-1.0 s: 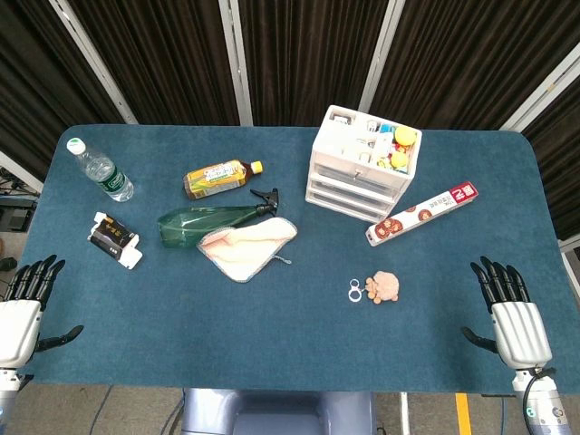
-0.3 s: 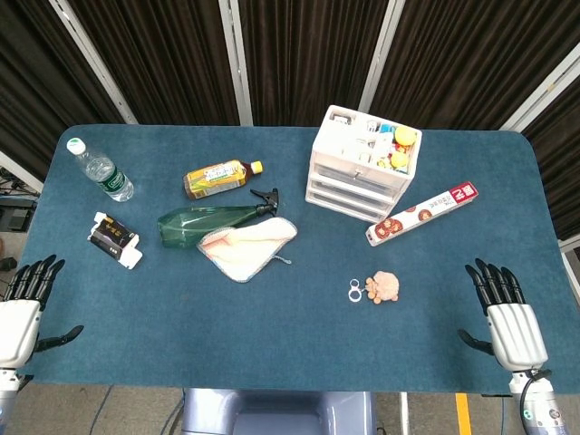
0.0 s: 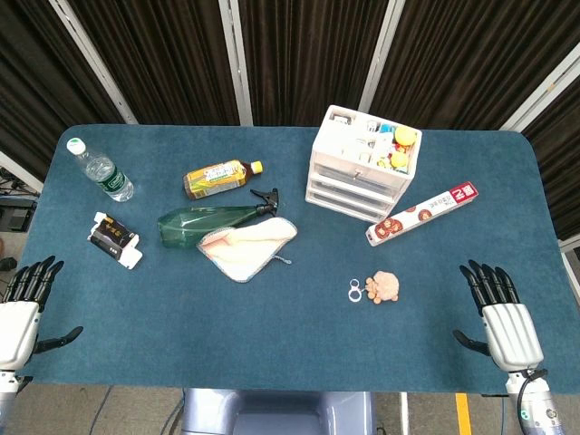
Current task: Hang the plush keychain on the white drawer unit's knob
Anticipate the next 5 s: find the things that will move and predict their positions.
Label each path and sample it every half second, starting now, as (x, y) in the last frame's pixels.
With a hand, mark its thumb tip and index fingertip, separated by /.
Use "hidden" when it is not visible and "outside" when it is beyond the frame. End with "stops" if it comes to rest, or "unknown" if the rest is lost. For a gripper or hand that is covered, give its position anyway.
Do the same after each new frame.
pink plush keychain: (378, 287) (378, 287) (378, 287) (378, 287) (378, 287) (378, 287) (378, 287) (377, 288) (374, 286) (367, 270) (368, 235)
right robot hand: (454, 332)/(460, 266) (412, 306)/(408, 257) (342, 307)/(337, 282) (339, 298)/(338, 285) (347, 294)/(345, 286) (351, 292)/(350, 286) (352, 292)/(352, 287) (353, 292)/(353, 287) (351, 289)/(351, 284) (351, 268)/(350, 262) (358, 231)/(358, 226)

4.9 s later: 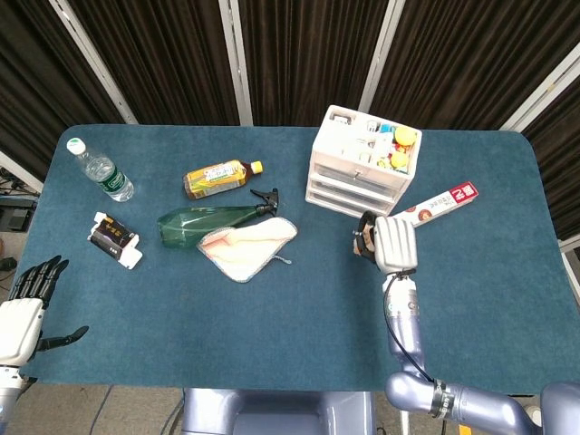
pink plush keychain: (369, 241) (362, 210) (343, 201) (339, 206) (342, 198) (349, 194) stops
right robot hand: (358, 237)/(358, 232) (357, 208)/(358, 202) (341, 204)/(342, 199) (336, 198)/(337, 192) (340, 187)/(340, 182) (347, 180)/(348, 175) (356, 184)/(356, 179) (352, 198)/(353, 182) (355, 209)/(367, 166) (368, 227)/(386, 168) (412, 271)/(429, 208)

